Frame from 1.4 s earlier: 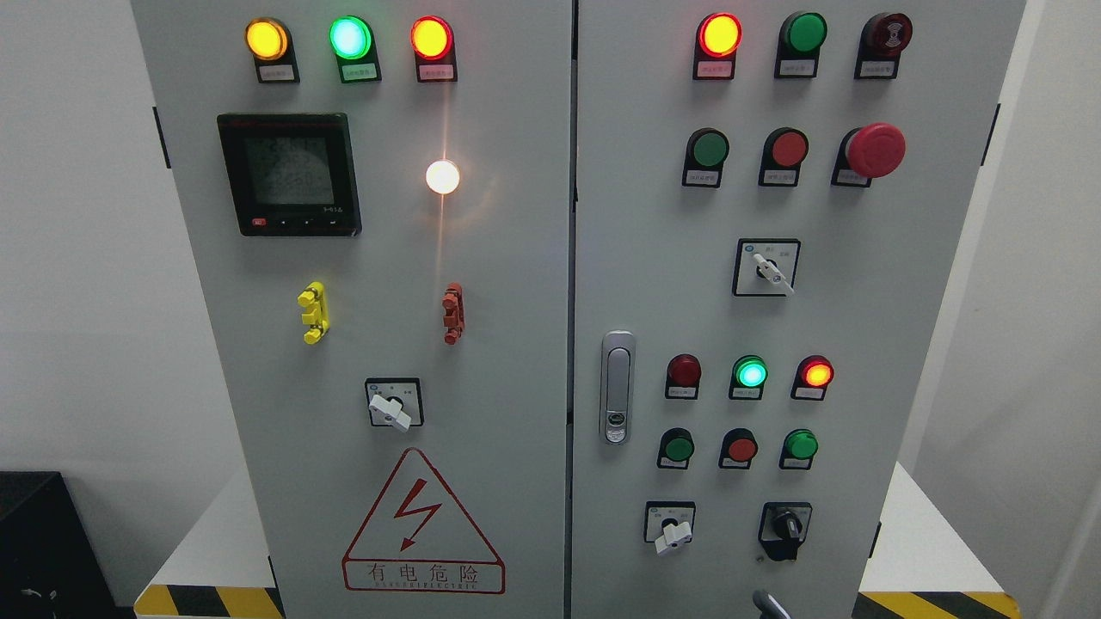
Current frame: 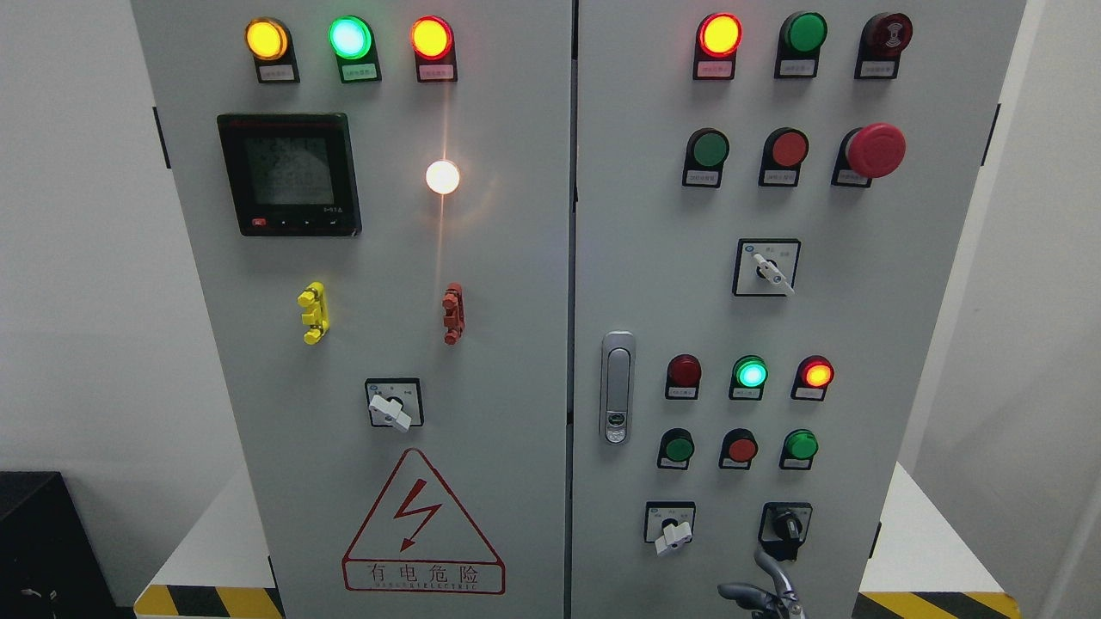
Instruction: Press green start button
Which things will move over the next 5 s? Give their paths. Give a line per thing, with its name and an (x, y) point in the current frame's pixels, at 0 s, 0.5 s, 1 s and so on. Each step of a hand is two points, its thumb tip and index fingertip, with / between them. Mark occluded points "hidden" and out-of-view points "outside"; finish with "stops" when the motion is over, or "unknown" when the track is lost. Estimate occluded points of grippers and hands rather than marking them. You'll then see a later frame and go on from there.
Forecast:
gray five-fingered robot hand: (705, 617)/(759, 552) (685, 617)/(742, 520) (666, 600)/(721, 491) (657, 580)/(704, 475) (649, 560)/(690, 463) (643, 549)/(682, 453) (641, 547)/(679, 450) (640, 547)/(678, 449) (638, 550)/(673, 455) (653, 579)/(700, 480) (692, 593)/(726, 485)

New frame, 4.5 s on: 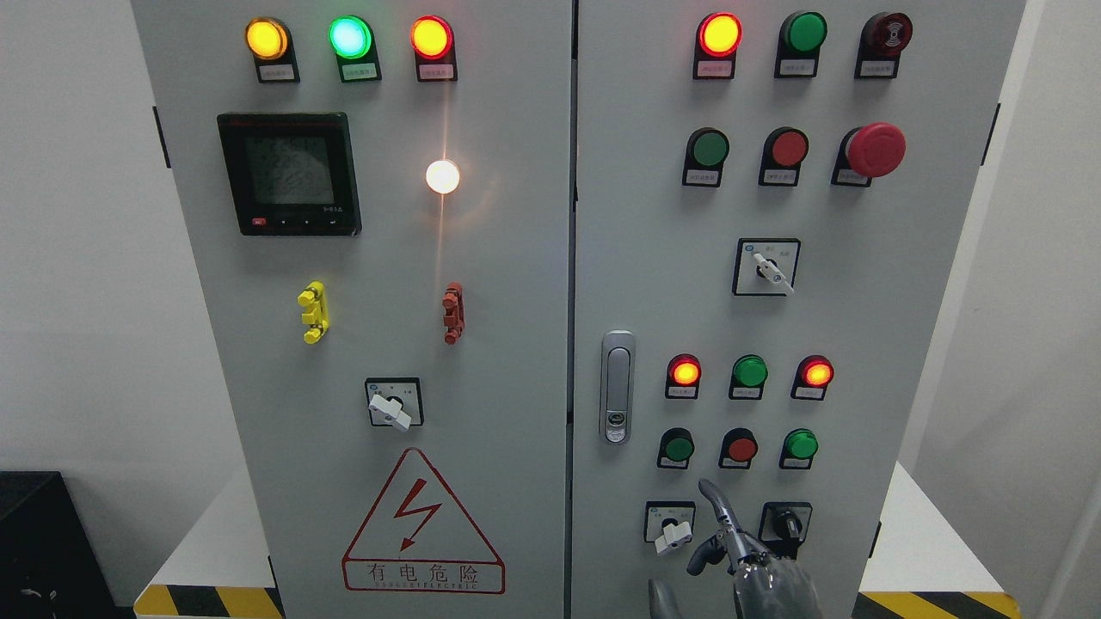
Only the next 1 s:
gray five-fingered robot hand: (654, 581)/(702, 481) (695, 594)/(727, 485) (736, 606)/(753, 489)

